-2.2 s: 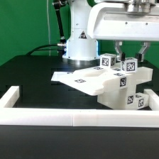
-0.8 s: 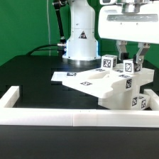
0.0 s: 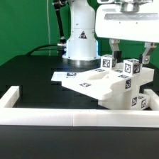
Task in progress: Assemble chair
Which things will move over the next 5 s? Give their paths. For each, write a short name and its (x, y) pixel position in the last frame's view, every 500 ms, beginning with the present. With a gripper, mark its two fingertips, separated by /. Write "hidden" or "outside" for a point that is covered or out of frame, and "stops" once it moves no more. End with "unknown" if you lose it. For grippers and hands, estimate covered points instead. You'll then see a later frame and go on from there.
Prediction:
gripper: (118, 58)/(142, 61) (119, 57)/(148, 58) (122, 57)/(151, 58) (123, 59)/(150, 59) (123, 61)/(147, 61) (129, 61)/(140, 61) (128, 61)/(141, 61) (129, 61)/(142, 62) (130, 61)/(141, 62) (131, 61)/(141, 62) (130, 60)/(143, 62)

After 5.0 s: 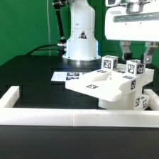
white chair backrest: (112, 82) (112, 82) (112, 82) (112, 82) (112, 82) (112, 82) (114, 83) (114, 83) (114, 83) (113, 82) (111, 80)
gripper: (130, 60)/(143, 62) (124, 56)/(152, 57) (124, 53)/(154, 54) (128, 54)/(157, 55) (127, 59)/(153, 60) (126, 63)/(152, 64) (133, 63)/(145, 63) (133, 63)/(145, 64) (133, 63)/(146, 64) (133, 63)/(145, 64) (132, 64)/(143, 65)

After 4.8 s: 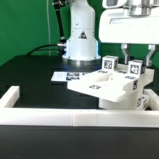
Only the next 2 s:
white cube chair nut: (137, 68) (134, 68) stops
white chair backrest: (113, 82) (110, 80) stops
gripper: (132, 64)/(144, 65) (131, 64)/(141, 65) (127, 52)/(150, 52) (129, 41)/(153, 39) (129, 42)/(153, 39)

